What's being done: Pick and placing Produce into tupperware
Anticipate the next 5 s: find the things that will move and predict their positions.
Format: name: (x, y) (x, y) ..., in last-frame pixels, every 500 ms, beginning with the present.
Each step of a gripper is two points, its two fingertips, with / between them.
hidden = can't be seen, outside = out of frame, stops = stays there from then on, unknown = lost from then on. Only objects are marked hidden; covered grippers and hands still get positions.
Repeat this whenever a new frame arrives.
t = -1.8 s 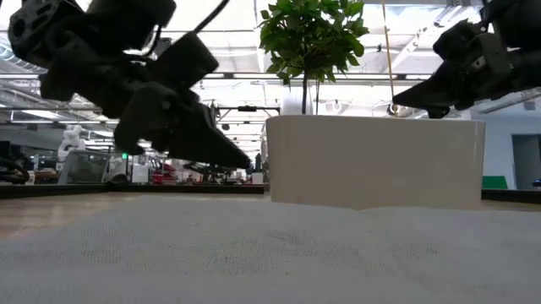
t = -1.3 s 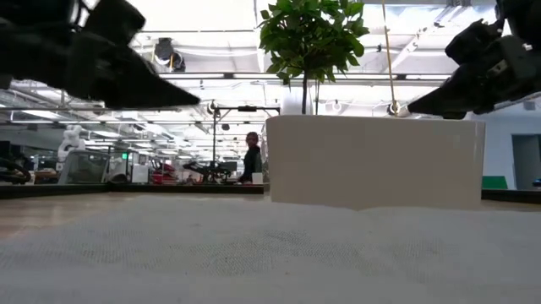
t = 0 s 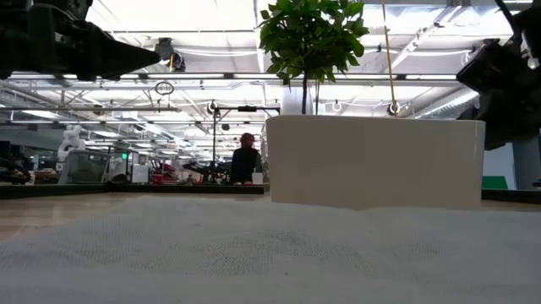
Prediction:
robot's left gripper: (160, 55)/(160, 55) (160, 55)/(160, 55) (160, 55)/(160, 55) (160, 55)/(160, 55) (160, 55)/(160, 55) (160, 55)/(160, 55) (160, 56)/(160, 56) (158, 58)/(158, 58) (159, 64)/(159, 64) (150, 58)/(150, 58) (134, 47)/(134, 47)
robot's right gripper: (435, 145)/(435, 145) (426, 151)/(426, 151) (421, 155)/(421, 155) (420, 153)/(420, 153) (421, 149)/(421, 149) (426, 151)/(426, 151) (430, 160)/(430, 160) (433, 166)/(433, 166) (416, 137)/(416, 137) (399, 100)/(399, 100) (401, 55)/(401, 55)

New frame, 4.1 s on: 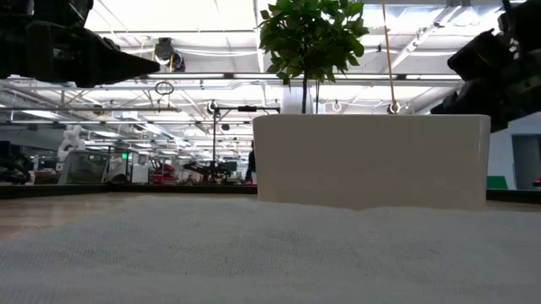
robot's left gripper: (159, 64)/(159, 64) (146, 54)/(146, 54) (132, 52)/(132, 52) (122, 37)/(122, 37) (127, 46)/(127, 46) (127, 64)/(127, 64) (124, 79)/(124, 79) (124, 97)/(124, 97) stops
robot's right gripper: (411, 127)/(411, 127) (398, 90)/(398, 90) (404, 57)/(404, 57) (425, 40)/(425, 40) (423, 46)/(423, 46) (421, 56)/(421, 56) (420, 60)/(420, 60) (420, 68)/(420, 68) stops

